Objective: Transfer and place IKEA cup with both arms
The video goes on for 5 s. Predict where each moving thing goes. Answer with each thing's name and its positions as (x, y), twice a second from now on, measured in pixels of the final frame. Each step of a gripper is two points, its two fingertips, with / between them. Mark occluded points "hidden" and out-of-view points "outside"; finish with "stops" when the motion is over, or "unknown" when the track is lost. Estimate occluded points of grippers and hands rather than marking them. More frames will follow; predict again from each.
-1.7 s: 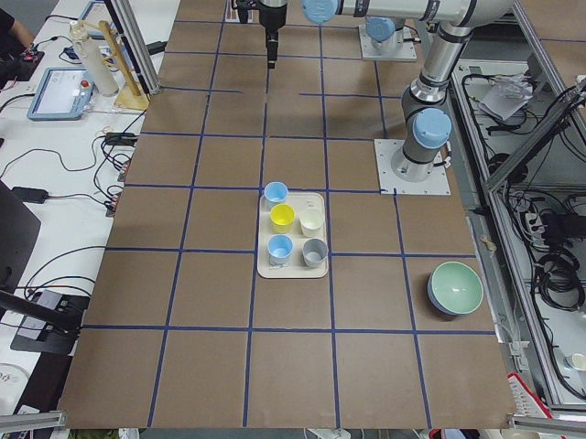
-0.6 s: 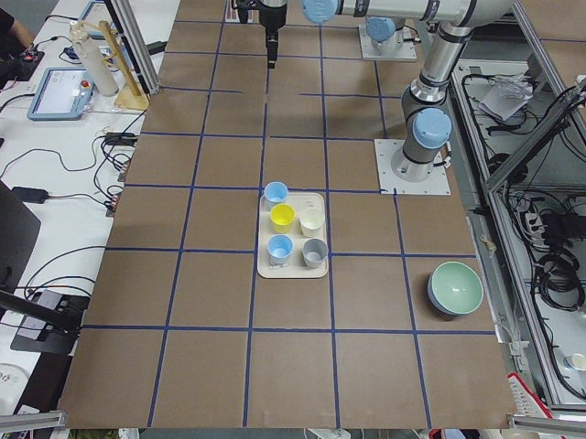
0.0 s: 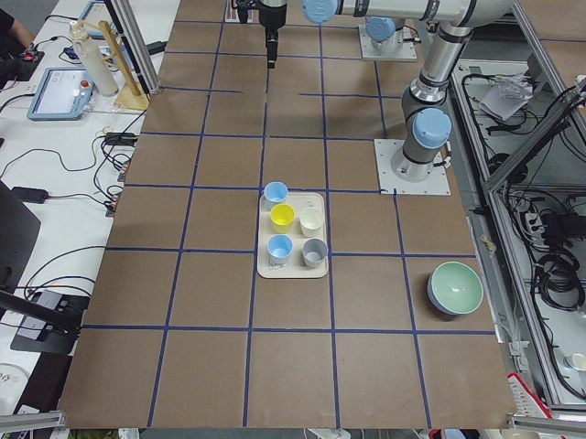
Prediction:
robot's left gripper: (271, 69)/(269, 50) (271, 68)/(269, 50) (271, 69)/(269, 50) (270, 68)/(269, 50) (270, 68)/(270, 47) (268, 68)/(269, 43) (265, 61)/(266, 32) (264, 37)/(263, 5) (263, 5)/outside outside outside
robot's right gripper: outside outside outside outside outside (265, 2)/outside (277, 4)/(278, 6) outside outside outside outside

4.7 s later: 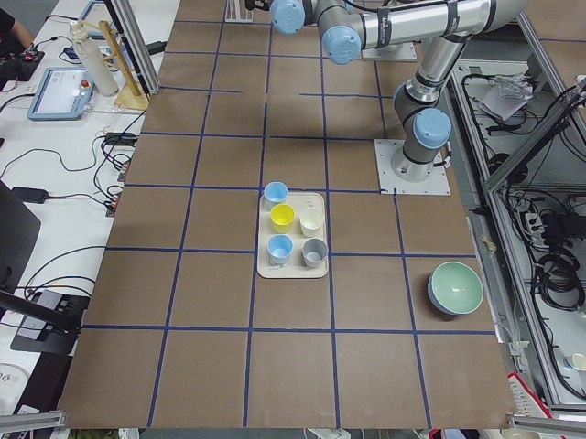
pink cup: hidden hidden hidden hidden hidden hidden hidden (294, 90) (301, 116) (313, 162) (314, 184)
robot's left gripper: outside outside outside outside outside outside outside (284, 56)/(284, 55) (302, 113)/(302, 112) (317, 162)/(317, 162) (312, 181)/(312, 181)

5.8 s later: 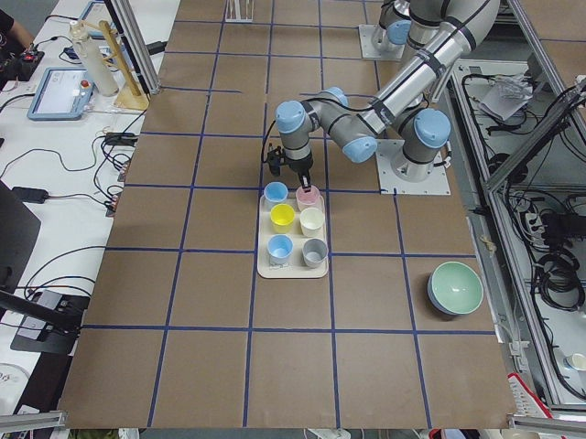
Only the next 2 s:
robot's left gripper: (308, 191)/(308, 189) (310, 192)/(305, 174) (303, 151)/(299, 131) (289, 96)/(284, 79) (280, 68)/(279, 51)

